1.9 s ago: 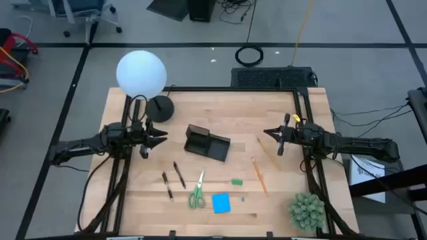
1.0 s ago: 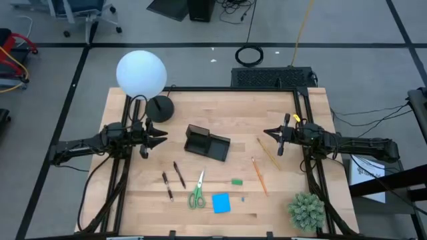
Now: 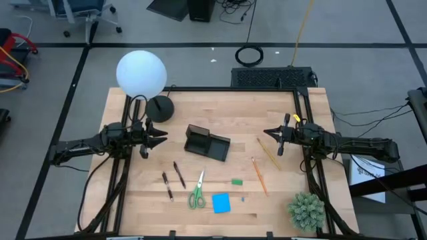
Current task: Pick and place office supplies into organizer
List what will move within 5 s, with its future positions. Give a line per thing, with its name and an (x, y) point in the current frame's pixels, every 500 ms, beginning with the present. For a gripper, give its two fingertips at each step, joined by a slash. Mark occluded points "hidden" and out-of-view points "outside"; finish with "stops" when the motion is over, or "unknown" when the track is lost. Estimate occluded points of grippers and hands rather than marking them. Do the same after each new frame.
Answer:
robot's left gripper: (167, 134)/(167, 139) (167, 134)/(167, 139) (167, 134)/(167, 139) (167, 134)/(167, 139) (167, 134)/(166, 139) (167, 134)/(166, 139) (167, 135)/(167, 138) (167, 130)/(166, 134) (165, 136)/(163, 140) (159, 131)/(156, 136) (152, 124)/(150, 130)
robot's right gripper: (264, 132)/(264, 132) (264, 132)/(264, 132) (264, 132)/(264, 132) (264, 132)/(264, 132) (265, 127)/(265, 127) (266, 125)/(266, 125) (266, 127)/(266, 127) (265, 128)/(265, 128) (274, 126)/(274, 126) (278, 125)/(278, 125) (280, 119)/(280, 119)

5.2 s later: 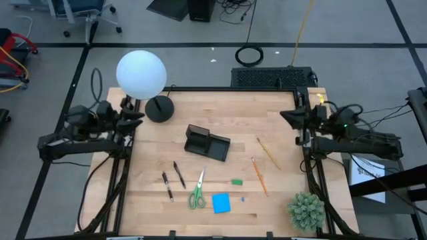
robot's left gripper: (145, 115)/(143, 121) (147, 106)/(146, 113) (151, 105)/(151, 111) stops
robot's right gripper: (281, 111)/(281, 111) (278, 101)/(278, 101) (266, 95)/(266, 95) (263, 102)/(263, 102) (270, 112)/(270, 112) (266, 120)/(266, 120) (263, 127)/(263, 127) (263, 143)/(263, 143) (259, 139)/(262, 136) (256, 138)/(260, 134) (257, 142)/(260, 138)

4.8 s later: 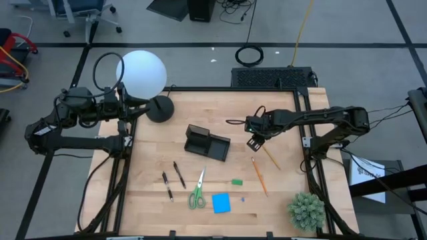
yellow pencil: (269, 154) (269, 154) (269, 154) (269, 154) (269, 154) (268, 153) (268, 153) (269, 153) (268, 150) (266, 148) (254, 142)
robot's right gripper: (257, 138)/(261, 134) (259, 144)/(263, 140) (261, 147)/(264, 143) (260, 148)/(263, 145) (260, 148)/(263, 145) (261, 147)/(261, 146) (261, 147)/(261, 146) (261, 147)/(261, 147) (261, 145)/(262, 144) (260, 143)/(260, 143) (244, 135)/(244, 135)

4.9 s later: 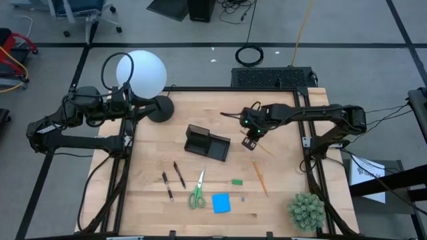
yellow pencil: (258, 143) (241, 136) (224, 128) (213, 123) (209, 122) (206, 121) (204, 124) (203, 127) (199, 128) (195, 128) (193, 129)
robot's left gripper: (157, 102)/(158, 109) (157, 102)/(158, 109) (157, 102)/(158, 109) (157, 102)/(158, 109) (157, 102)/(158, 108) (161, 102)/(162, 108) (161, 102)/(162, 108) (161, 102)/(162, 108) (161, 102)/(162, 108) (161, 102)/(162, 108) (164, 107)/(164, 114)
robot's right gripper: (248, 137)/(248, 137) (231, 131)/(231, 131) (216, 124)/(216, 123) (208, 112)/(208, 111) (209, 111)/(209, 111) (205, 113)/(206, 113) (201, 121)/(201, 120) (201, 124)/(201, 123) (201, 125)/(201, 122) (201, 125)/(201, 121) (208, 122)/(209, 118)

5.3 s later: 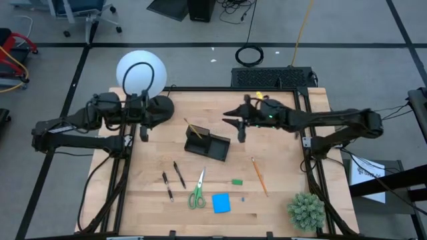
robot's left gripper: (171, 111)/(171, 118) (176, 116)/(176, 122) stops
robot's right gripper: (223, 118)/(224, 114) (244, 130)/(245, 126) (243, 136)/(244, 131) (243, 138)/(245, 134) (249, 141)/(250, 139) (250, 152)/(251, 151) (250, 159)/(252, 158) (252, 156)/(253, 155) (251, 157)/(252, 156) (251, 156)/(254, 152) (251, 160)/(256, 155)

